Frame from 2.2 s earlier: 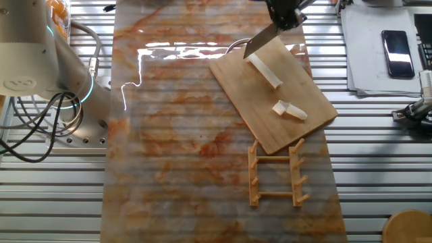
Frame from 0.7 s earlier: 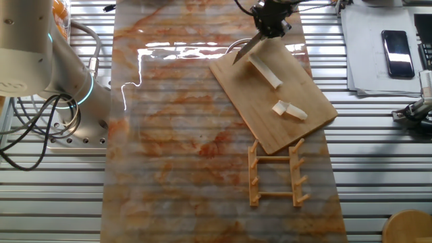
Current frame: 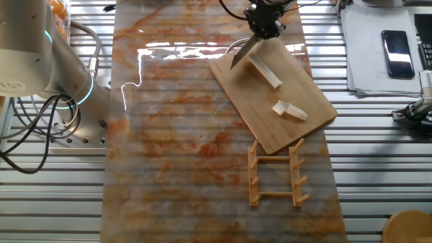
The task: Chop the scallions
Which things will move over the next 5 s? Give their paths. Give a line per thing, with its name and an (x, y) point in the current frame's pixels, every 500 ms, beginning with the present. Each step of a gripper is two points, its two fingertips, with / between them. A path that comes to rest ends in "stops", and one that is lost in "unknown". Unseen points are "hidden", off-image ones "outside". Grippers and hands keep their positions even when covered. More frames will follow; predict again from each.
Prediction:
steel kitchen knife: (255, 40) (259, 45) (260, 47) (254, 43) (252, 45) (258, 48) (264, 50) (268, 47) (269, 49) (287, 58) (298, 65)
long white scallion stalk: (265, 71) (268, 74) (268, 74) (268, 74) (268, 74) (271, 77) (274, 79) stops
gripper: (258, 41)/(258, 41) (261, 46)/(261, 47) (262, 47)/(262, 47) (255, 44)/(256, 44) (255, 47)/(256, 47) (261, 53)/(262, 53) (266, 52)/(266, 52) (271, 47)/(271, 47) (273, 53)/(274, 53) (289, 65)/(290, 65) (304, 66)/(304, 67)

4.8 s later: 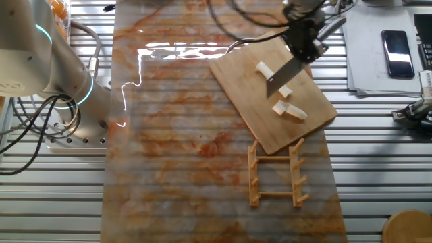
steel kitchen knife: (298, 63) (298, 67) (290, 73) (281, 70) (279, 73) (280, 76) (279, 78) (279, 80) (279, 82) stops
gripper: (303, 65)/(304, 66) (300, 70)/(300, 70) (289, 74)/(289, 74) (283, 73)/(283, 73) (283, 77)/(283, 77) (285, 78)/(285, 78) (284, 80)/(284, 80) (282, 82)/(282, 82) (281, 83)/(282, 83) stops

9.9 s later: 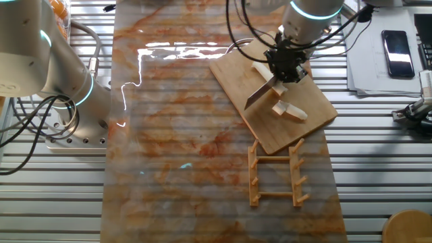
steel kitchen knife: (275, 81) (271, 83) (269, 85) (271, 84) (273, 84) (275, 82) (276, 78) (278, 73) (278, 69) (275, 65) (272, 61)
gripper: (277, 81)/(277, 81) (274, 83)/(274, 83) (272, 85)/(272, 85) (287, 76)/(287, 77) (287, 79)/(287, 79) (278, 82)/(278, 82) (280, 80)/(280, 80) (280, 77)/(281, 77) (280, 70)/(280, 70) (279, 62)/(279, 62) (279, 60)/(279, 60)

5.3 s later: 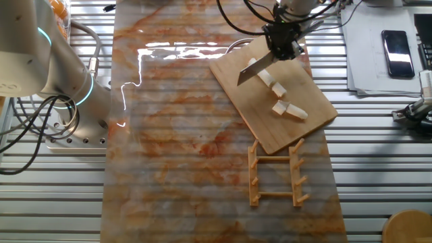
steel kitchen knife: (270, 58) (266, 61) (263, 64) (263, 67) (263, 68) (264, 69) (265, 69) (268, 69) (272, 68) (270, 70) (259, 77)
gripper: (275, 60)/(275, 60) (268, 64)/(268, 64) (266, 67)/(266, 67) (265, 68)/(265, 68) (265, 70)/(265, 70) (266, 71)/(266, 71) (268, 72)/(269, 72) (270, 70)/(271, 70) (275, 70)/(275, 70) (271, 72)/(271, 72) (261, 79)/(261, 79)

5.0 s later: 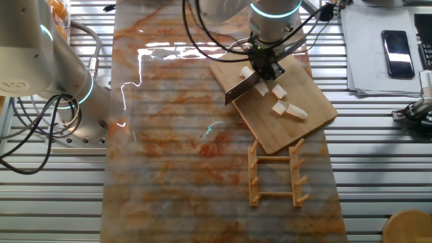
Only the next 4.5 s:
steel kitchen knife: (259, 77) (265, 75) (268, 73) (271, 71) (269, 74) (265, 77) (271, 72) (274, 77) (274, 72) (269, 63)
gripper: (261, 79)/(261, 79) (268, 76)/(268, 76) (279, 69)/(280, 70) (276, 71)/(276, 71) (271, 75)/(271, 75) (268, 78)/(269, 79) (274, 73)/(274, 74) (277, 78)/(278, 78) (279, 75)/(279, 75) (273, 62)/(273, 62)

